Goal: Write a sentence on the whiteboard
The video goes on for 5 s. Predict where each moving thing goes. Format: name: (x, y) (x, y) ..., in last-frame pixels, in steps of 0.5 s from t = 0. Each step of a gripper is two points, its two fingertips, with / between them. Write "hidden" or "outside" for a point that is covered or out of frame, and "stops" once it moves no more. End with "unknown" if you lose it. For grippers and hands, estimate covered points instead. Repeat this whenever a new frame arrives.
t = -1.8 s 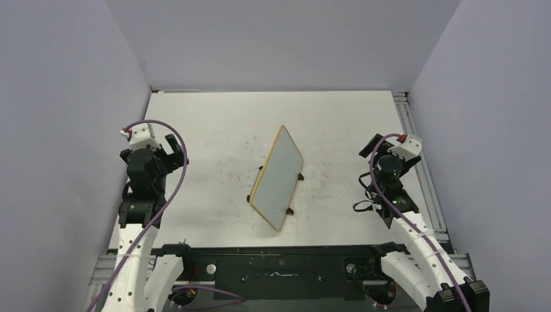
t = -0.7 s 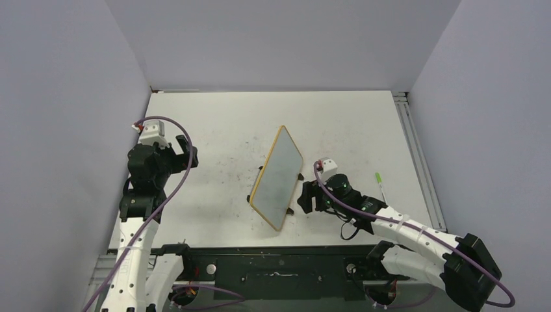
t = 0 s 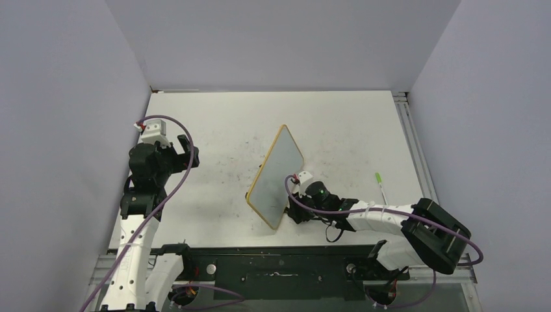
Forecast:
yellow-framed whiteboard: (275, 177) (271, 177) (265, 172) (259, 164) (257, 157) stops
robot's left gripper: (169, 153)/(196, 148) (169, 153)/(196, 148) (169, 153)/(196, 148) (169, 153)/(196, 148) (169, 152)/(196, 148) (168, 153)/(195, 148) (170, 152)/(197, 148) (178, 152)/(206, 152) (182, 153)/(209, 153) stops
robot's right gripper: (288, 214)/(296, 208) (276, 216)/(282, 211) (263, 212)/(268, 207) (250, 199)/(254, 196) (247, 188)/(251, 186) (245, 195)/(261, 187) (258, 184)/(281, 175) (336, 153)/(360, 158) (371, 170)/(390, 182) (370, 176)/(387, 187) (366, 180)/(375, 185)

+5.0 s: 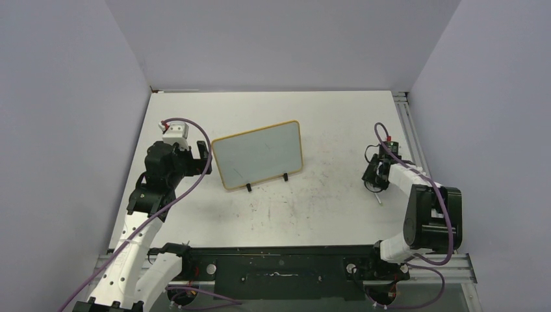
white marker: (375, 190) (354, 187) (346, 185) (346, 185) (340, 182) (328, 176) (307, 172) (271, 183) (269, 182) (265, 164) (262, 153)
green marker cap: hidden hidden hidden hidden hidden hidden (302, 155) (261, 170) (258, 169) (251, 154) (245, 145)
robot's left gripper: (183, 155)/(210, 155) (182, 155)/(210, 155) (182, 155)/(210, 155) (182, 155)/(210, 155) (181, 155)/(209, 155) (187, 153)/(214, 156) (236, 152)/(253, 157) (257, 159)/(268, 159) (259, 162)/(260, 162) (249, 147)/(250, 146) (244, 136)/(244, 136)
robot's right gripper: (365, 181)/(374, 185) (345, 174)/(350, 176) (334, 173)/(347, 175) (343, 180)/(355, 182) (343, 185)/(349, 186) (339, 185)/(342, 186) (305, 172)/(307, 171) (268, 183)/(269, 181) (266, 182)/(267, 180) (270, 170)/(284, 158) (269, 153)/(273, 146)

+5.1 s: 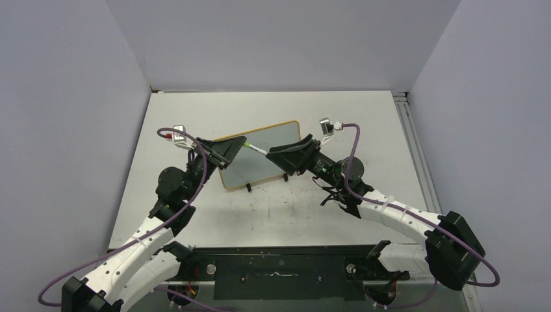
white marker: (262, 152) (261, 151) (260, 152) (259, 153) (258, 153) (261, 151) (276, 145) (297, 139) stops
green marker cap: (244, 143) (244, 143) (243, 143) (243, 143) (236, 142) (221, 138) (214, 140) hidden (247, 222) stops
robot's left gripper: (244, 136)/(244, 135) (243, 136)/(244, 136) (243, 136)/(243, 135) (242, 136)/(242, 135) (239, 138)/(239, 137) (218, 128)/(218, 127) (221, 157)/(224, 155) (244, 208)/(246, 208) (245, 216)/(249, 216) (235, 214)/(249, 209) (206, 167)/(227, 163)
robot's right gripper: (267, 154)/(270, 149) (263, 153)/(265, 149) (262, 154)/(263, 152) (261, 154)/(262, 153) (261, 157)/(262, 155) (264, 158)/(265, 157) (288, 137)/(291, 136) (302, 140)/(305, 138) stops

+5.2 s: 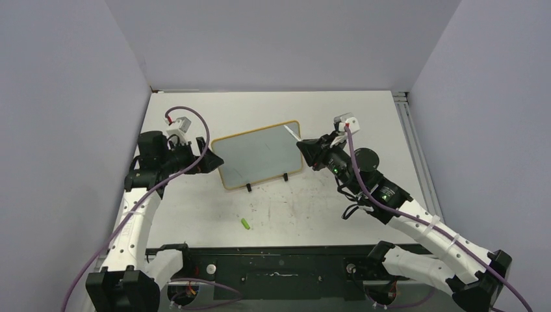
white marker: (298, 139) (295, 139) (293, 140) (292, 142) (292, 144) (294, 145) (294, 145) (293, 146) (290, 149) (279, 160) (265, 173)
robot's left gripper: (204, 160)/(223, 160) (207, 146)/(218, 148) (213, 138)/(218, 139) (215, 144)/(218, 145) (216, 148)/(218, 148) (216, 149)/(218, 149) (219, 152)/(220, 152) (220, 158)/(225, 159) (217, 158)/(225, 159) (216, 154)/(223, 155) (217, 153)/(220, 154)
robot's right gripper: (299, 142)/(302, 140) (297, 142)/(301, 140) (295, 144)/(298, 142) (294, 146)/(298, 145) (296, 148)/(299, 146) (296, 148)/(299, 146) (296, 149)/(299, 148) (296, 149)/(299, 148) (293, 153)/(296, 151) (281, 160)/(284, 158) (265, 177)/(268, 174)

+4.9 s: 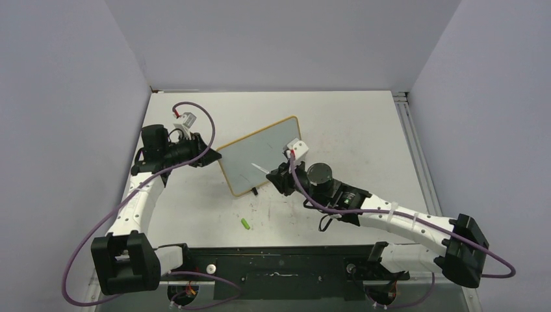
white marker: (267, 172) (254, 175) (246, 170) (239, 166) (236, 165) (236, 165) (237, 166) (238, 169) (241, 174) (242, 173) (242, 167)
robot's right gripper: (268, 174)/(271, 172) (253, 178)/(256, 175) (242, 170)/(245, 167) (237, 168)/(240, 165) (234, 168)/(237, 166) (236, 167)/(239, 164) (235, 167)/(238, 164) (237, 169)/(240, 167) (241, 177)/(244, 174) (242, 175)/(245, 172) (239, 164)/(243, 162)

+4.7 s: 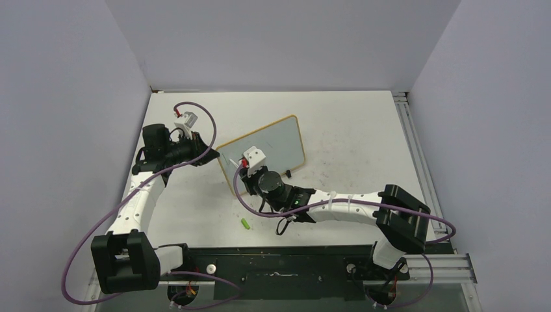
white marker: (242, 171) (242, 163) (244, 167) (248, 171) (248, 168) (247, 160) (247, 157) (248, 161) (249, 165) stops
robot's right gripper: (241, 171)/(244, 169) (239, 164)/(243, 161) (244, 170)/(247, 168) (248, 174)/(252, 172) (248, 173)/(251, 170) (245, 162)/(249, 160) (245, 159)/(249, 157) (247, 162)/(251, 160) (248, 168)/(252, 166) stops

